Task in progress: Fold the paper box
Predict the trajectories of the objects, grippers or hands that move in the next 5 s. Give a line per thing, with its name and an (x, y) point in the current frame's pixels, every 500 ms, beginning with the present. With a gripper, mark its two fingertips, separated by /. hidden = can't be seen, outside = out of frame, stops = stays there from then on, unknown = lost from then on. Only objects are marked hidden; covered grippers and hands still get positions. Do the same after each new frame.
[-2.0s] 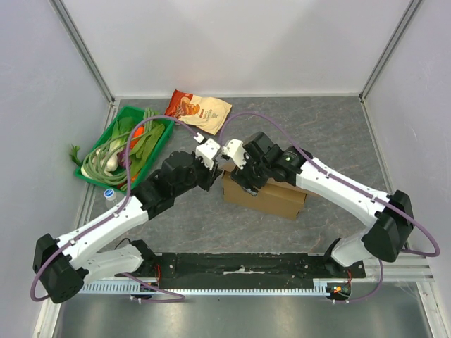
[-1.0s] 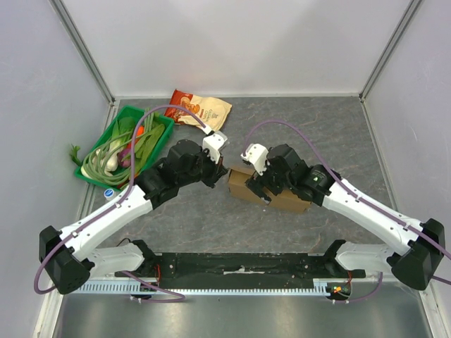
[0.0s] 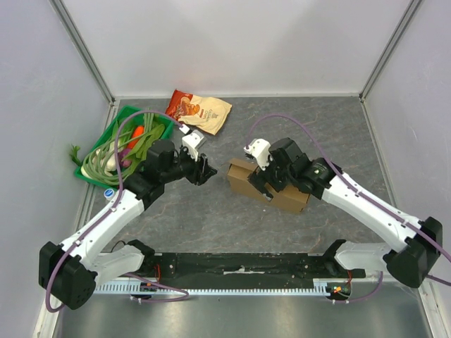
brown cardboard box: (268, 186) (268, 184) (270, 183) (270, 183) (270, 183) (270, 183) (270, 183) (270, 182) (270, 179) (268, 174) (267, 174)
robot's left gripper: (209, 164)/(216, 170) (217, 162)/(225, 169) (222, 153)/(229, 160) (228, 152)/(232, 157) (229, 152)/(232, 155) (231, 153)/(233, 156) (231, 154)/(234, 157) (230, 154)/(234, 159) (231, 157)/(231, 157) stops
robot's right gripper: (260, 190)/(274, 171) (264, 187)/(281, 168) (278, 179)/(301, 166) (307, 181)/(329, 177) (315, 192)/(327, 190) (317, 187)/(333, 185) (314, 183)/(323, 182) (317, 186)/(326, 185) (318, 185)/(318, 185) (314, 185)/(314, 185) (311, 186)/(311, 186)

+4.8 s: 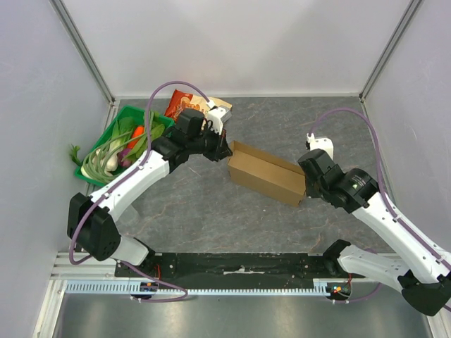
robot's left gripper: (232, 154)/(232, 154) (232, 154)/(232, 154) (230, 152)/(230, 152) (228, 151)/(228, 151) (227, 151)/(227, 151) (227, 152)/(227, 152) (228, 153)/(228, 153) (229, 152)/(229, 152) (225, 153)/(225, 153) (223, 153)/(223, 153) (220, 154)/(220, 154)
robot's right gripper: (312, 186)/(312, 186) (310, 185)/(310, 185) (310, 184)/(310, 184) (309, 183)/(309, 183) (306, 183)/(306, 183) (303, 181)/(303, 181) (303, 180)/(303, 180) (303, 176)/(303, 176) (301, 172)/(301, 172) (300, 170)/(300, 170) (298, 168)/(298, 168)

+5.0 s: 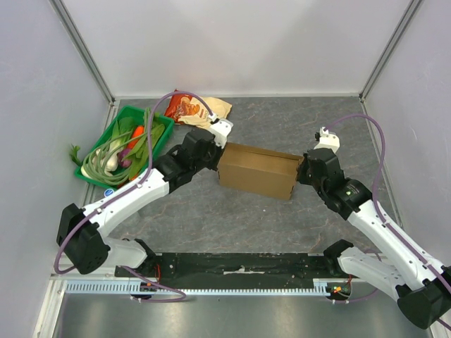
brown cardboard box: (259, 170) (259, 170) (258, 171) (257, 171) (256, 172) (256, 172) (256, 172) (256, 179) (256, 179) (255, 182) (255, 183)
robot's left gripper: (220, 154)/(220, 154) (217, 153)/(217, 153) (218, 154)/(218, 154) (217, 155)/(217, 155) (216, 155)/(216, 155) (216, 155)/(216, 155) (218, 156)/(218, 156) (208, 167)/(218, 169) (223, 144)/(227, 145) (227, 165)/(227, 165) (229, 163)/(229, 163)
robot's right gripper: (297, 168)/(297, 168) (296, 169)/(296, 169) (296, 168)/(296, 168) (292, 170)/(299, 170) (285, 164)/(305, 161) (267, 137)/(281, 136) (258, 147)/(262, 148) (261, 151)/(264, 152) (261, 153)/(263, 154) stops

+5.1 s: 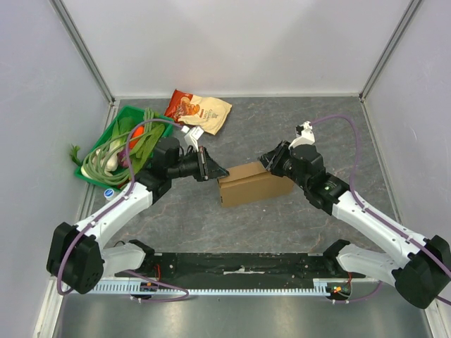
brown cardboard box: (255, 184) (257, 183) (259, 183) (258, 183) (258, 184) (259, 181) (273, 163) (278, 157) (283, 155) (278, 155) (267, 163)
robot's left gripper: (228, 173)/(228, 173) (229, 169)/(229, 169) (227, 179)/(227, 179) (227, 177)/(227, 177) (226, 173)/(228, 173) (223, 183)/(223, 183) (208, 193)/(211, 194) (210, 179)/(214, 180) (210, 183)/(214, 184) (207, 189)/(212, 191) (207, 189)/(212, 192)
robot's right gripper: (260, 156)/(263, 157) (260, 157)/(263, 158) (282, 147)/(287, 148) (291, 163)/(293, 163) (288, 166)/(290, 166) (289, 169)/(291, 169) (299, 179)/(309, 179) (278, 196)/(289, 196) (287, 142)/(309, 141) (279, 136)/(293, 134) (245, 158)/(258, 153)

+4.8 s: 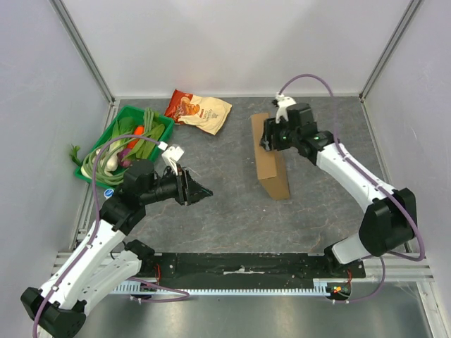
brown cardboard box: (271, 156) (260, 173) (260, 173) (274, 165) (314, 156) (338, 157) (349, 159) (354, 165) (358, 172) (361, 179) (362, 184)
robot's left gripper: (207, 189)/(212, 192) (207, 190)/(211, 192) (206, 191)/(210, 194) (205, 193)/(209, 195) (206, 194)/(210, 197) (209, 193)/(213, 196) (210, 191)/(214, 194) (211, 192)/(215, 195) (213, 194)/(216, 197) (214, 197)/(217, 200) (214, 200)/(217, 204)
robot's right gripper: (261, 143)/(273, 140) (241, 170)/(258, 161) (230, 176)/(244, 165) (251, 168)/(263, 159) (294, 152)/(308, 146) (316, 154)/(331, 148) (325, 158)/(340, 152) (328, 163)/(343, 156) (332, 172)/(347, 164) (335, 182)/(350, 175) (334, 185)/(351, 179)

